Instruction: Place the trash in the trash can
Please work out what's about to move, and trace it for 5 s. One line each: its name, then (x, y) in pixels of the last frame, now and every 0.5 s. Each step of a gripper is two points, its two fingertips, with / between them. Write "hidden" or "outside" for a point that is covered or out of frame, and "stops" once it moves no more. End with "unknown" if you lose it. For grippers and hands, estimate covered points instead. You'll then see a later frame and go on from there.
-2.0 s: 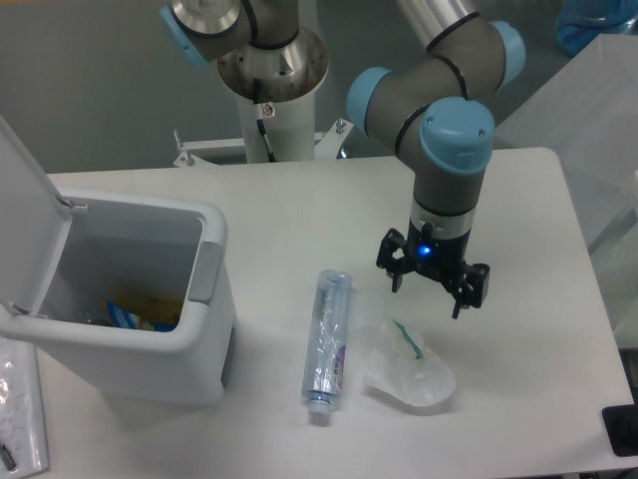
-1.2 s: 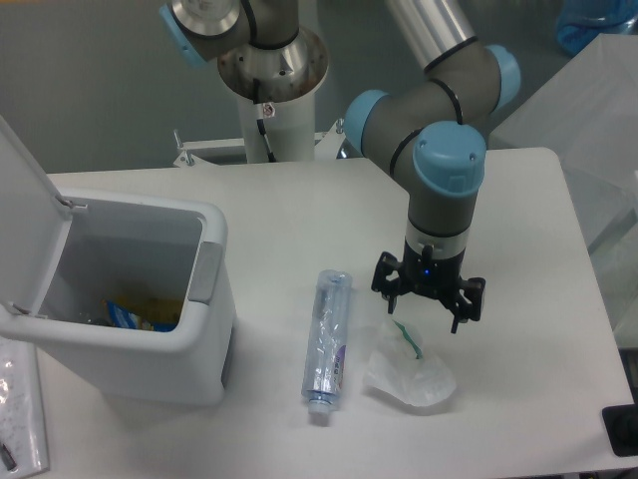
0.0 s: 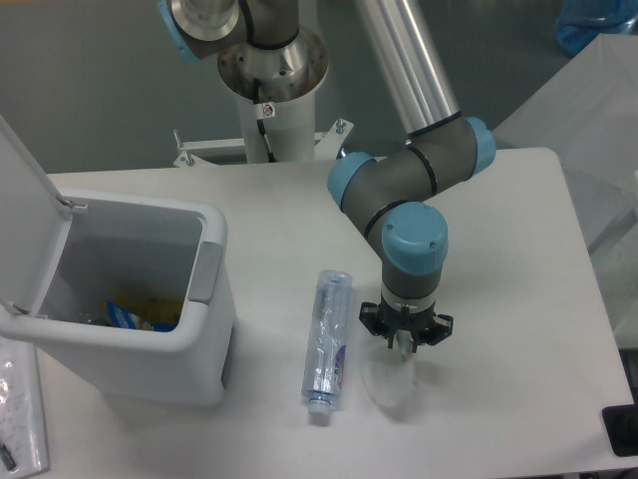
crumpled white plastic wrapper: (390, 377) (380, 376) (343, 371) (258, 333) (160, 274) (151, 284) (161, 305) stops
gripper: (406, 347)/(401, 346) (407, 352)/(407, 352) (394, 363)/(394, 363) (303, 312)/(303, 312) (184, 247)/(184, 247) (207, 263)/(134, 228) (261, 292)/(187, 262) (374, 380)/(304, 366) (391, 423)/(327, 417) (358, 419)/(299, 413) (355, 414)/(300, 408)

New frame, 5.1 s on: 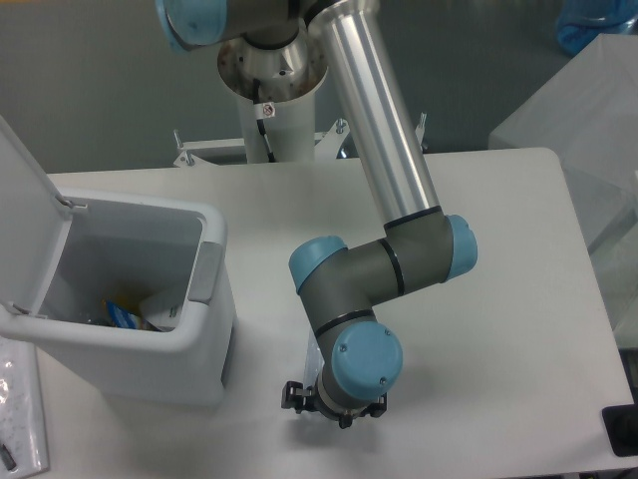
clear plastic bottle: (327, 341) (327, 341) (326, 336) (326, 332) (316, 332) (274, 300) (216, 272) (154, 262) (138, 271) (155, 287) (164, 311)
gripper: (353, 415)/(300, 409) (336, 414)/(318, 412) (323, 413)/(322, 413) (332, 402)/(330, 402) (329, 407)/(326, 406) (275, 346)/(272, 345) (204, 287)/(200, 286) (113, 280)/(109, 277) (99, 297)/(93, 293) (126, 317)/(75, 280) (162, 319)/(97, 270)

